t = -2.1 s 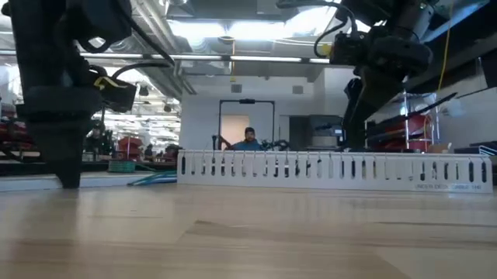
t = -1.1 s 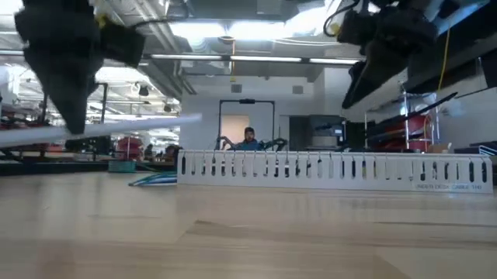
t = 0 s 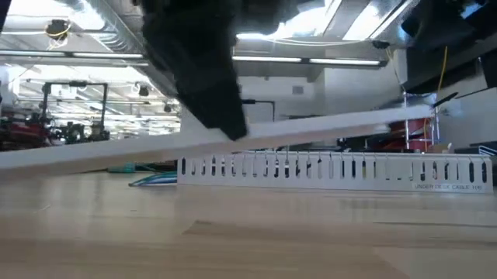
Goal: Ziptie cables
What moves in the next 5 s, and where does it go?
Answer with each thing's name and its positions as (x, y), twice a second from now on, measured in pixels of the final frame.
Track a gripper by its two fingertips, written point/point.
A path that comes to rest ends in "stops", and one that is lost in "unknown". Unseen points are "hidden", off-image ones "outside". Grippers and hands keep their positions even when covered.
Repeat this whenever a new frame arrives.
long white tray cover: (216, 141) (229, 181) (241, 205) (241, 205) (242, 205) (245, 207) (247, 209) (248, 210) (248, 211) (262, 185) (299, 143)
left gripper: (237, 140)/(231, 137) (248, 184)/(243, 177) (248, 191)/(255, 183) (125, 164)/(134, 158) (54, 141)/(64, 137) (61, 127)/(70, 122) (68, 112)/(75, 107) (58, 102)/(66, 96) (24, 98)/(34, 94) (32, 98)/(42, 92) (96, 91)/(103, 82)
right gripper: (409, 47)/(403, 36) (402, 82)/(392, 73) (381, 145)/(349, 148) (327, 177)/(300, 171) (293, 194)/(269, 183) (289, 190)/(266, 180) (284, 186)/(262, 178) (270, 194)/(253, 181) (242, 223)/(235, 194) (252, 198)/(245, 171) (289, 115)/(280, 101)

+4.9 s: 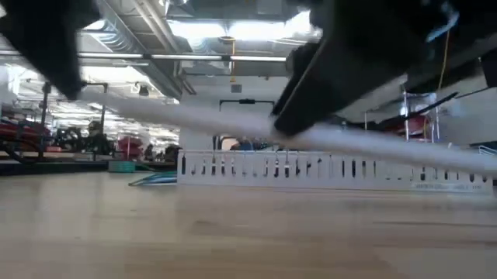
white slotted cable tray: (335, 170) (335, 170) (335, 170) (337, 168) (340, 166) (337, 171) (327, 171) (276, 168) (182, 166) (148, 162) (144, 161)
long white tray cover: (289, 133) (342, 187) stops
green and blue cable bundle: (287, 177) (290, 177) (290, 177) (292, 176) (294, 174) (293, 177) (285, 177) (235, 176) (146, 175) hidden hidden
black zip tie: (400, 119) (396, 119) (396, 119) (390, 122) (384, 126) (385, 127) (379, 128) (333, 127) (248, 128) (226, 122) (225, 120)
left gripper: (72, 100)/(80, 91) (190, 53)/(194, 50) (231, 98)/(234, 91) (246, 127)/(249, 122) (261, 157)/(264, 153) (263, 151)/(264, 146) (236, 175)/(236, 165) (193, 175)/(197, 167) (115, 176)/(120, 169) (80, 172)/(88, 165) (75, 170)/(83, 164)
right gripper: (283, 136)/(273, 119) (312, 33)/(308, 28) (332, 112)/(326, 109) (351, 130)/(340, 126) (370, 149)/(354, 143) (366, 155)/(350, 152) (360, 156)/(347, 151) (346, 150)/(337, 144) (304, 146)/(294, 138) (253, 162)/(251, 154) (220, 181)/(226, 173)

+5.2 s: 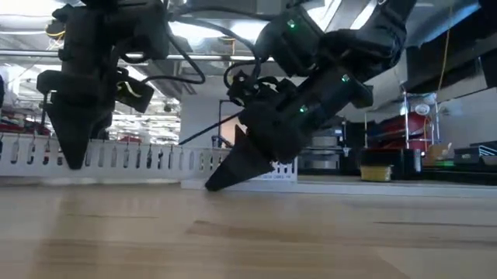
white slotted cable tray: (144, 161) (144, 161) (149, 163) (153, 165) (158, 166) (164, 166) (170, 167) (175, 168) stops
long white tray cover: (339, 188) (338, 188) (346, 173) (354, 159) (367, 157) (381, 157) (392, 168) (396, 183) (395, 183) (392, 183) (390, 183)
green and blue cable bundle: hidden hidden hidden (124, 174) (128, 175) (133, 175) (136, 175) hidden hidden hidden hidden
black zip tie: (225, 120) (225, 120) (228, 118) (231, 117) (237, 118) (244, 121) (246, 115) (243, 105) stops
left gripper: (75, 170)/(83, 164) (75, 169)/(83, 164) (106, 152)/(112, 146) (138, 134)/(142, 128) (165, 144)/(169, 137) (191, 161)/(195, 153) (194, 166)/(203, 158) (187, 144)/(195, 138) (204, 124)/(199, 119) stops
right gripper: (209, 189)/(217, 180) (209, 189)/(217, 180) (225, 168)/(230, 160) (241, 147)/(244, 141) (266, 137)/(266, 131) (295, 130)/(290, 124) (315, 127)/(309, 121) (322, 140)/(317, 134) (325, 160)/(318, 156) (321, 171)/(314, 167) (318, 181)/(311, 176)

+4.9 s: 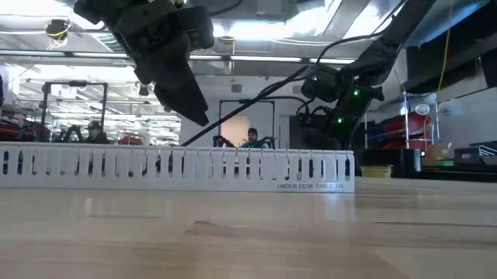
long white tray cover: (390, 183) (390, 182) (390, 182) (390, 182) (390, 182) (390, 182) (390, 182) (389, 178) (387, 171) (386, 165) (385, 162)
left gripper: (205, 126)/(200, 121) (205, 126)/(200, 121) (205, 126)/(200, 121) (205, 126)/(200, 121) (205, 126)/(200, 121) (205, 126)/(200, 121) (205, 126)/(200, 121) (219, 123)/(215, 116) (242, 117)/(241, 107) (265, 112)/(268, 98) (297, 129)/(301, 117)
right gripper: (318, 181)/(311, 176) (318, 181)/(311, 176) (326, 176)/(318, 172) (332, 173)/(323, 168) (322, 175)/(316, 169) (323, 178)/(317, 172) (324, 180)/(319, 175) (321, 175)/(318, 170) (316, 165)/(315, 160) (310, 155)/(311, 150) (309, 151)/(310, 146)

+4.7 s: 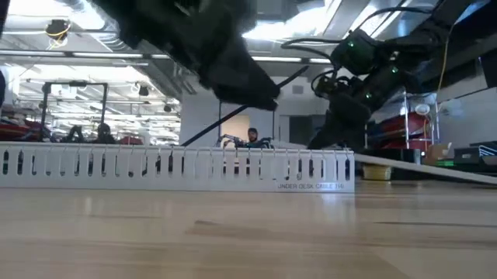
white slotted cable tray: (175, 168) (175, 168) (169, 168) (161, 168) (152, 167) (143, 167) (144, 167) stops
long white tray cover: (385, 162) (385, 162) (386, 162) (386, 161) (385, 159) (381, 153) (382, 156) (384, 159) (382, 161) (381, 164) (380, 166)
black zip tie: (243, 106) (245, 118) (231, 126) (214, 131) (196, 135) (179, 136) (182, 137) (185, 137) stops
left gripper: (274, 109)/(278, 95) (313, 142)/(316, 133) (304, 160)/(303, 151) (283, 174)/(278, 164) (264, 183)/(258, 172) (248, 184)/(244, 172) (251, 183)/(246, 172) (254, 183)/(248, 171) stops
right gripper: (308, 151)/(310, 146) (310, 151)/(310, 146) (314, 151)/(314, 146) (319, 151)/(319, 145) (323, 147)/(321, 140) (326, 137)/(320, 129) (330, 143)/(323, 134) (333, 149)/(327, 139) (331, 153)/(323, 144) (329, 158)/(318, 148) (326, 162)/(314, 150)

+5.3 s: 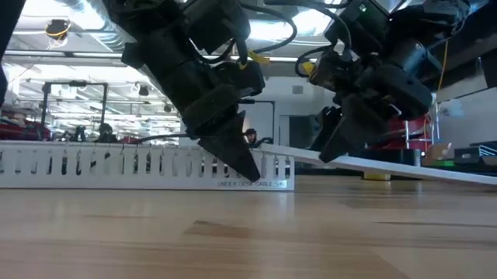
white slotted cable tray: (146, 167) (145, 167) (147, 167) (145, 157) (144, 152) (144, 157) (141, 160) (141, 162) stops
black zip tie: (186, 136) (184, 136) (187, 138) (182, 131) (178, 127) (178, 128) (169, 116) (166, 109) (158, 109) (168, 113) (178, 118)
left gripper: (256, 181)/(250, 170) (253, 182)/(248, 170) (258, 183)/(252, 171) (254, 179)/(248, 168) (251, 176)/(246, 165) (253, 175)/(247, 164) (245, 166)/(241, 157) (245, 154)/(241, 147) (260, 131)/(268, 120) (257, 145)/(260, 135) (255, 159)/(253, 149)
right gripper: (323, 162)/(311, 150) (322, 162)/(311, 150) (319, 160)/(309, 149) (316, 159)/(307, 149) (315, 160)/(306, 150) (316, 160)/(306, 150) (315, 160)/(305, 150) (315, 160)/(305, 150) (315, 161)/(305, 150) (309, 149)/(300, 139) (303, 136)/(296, 128)

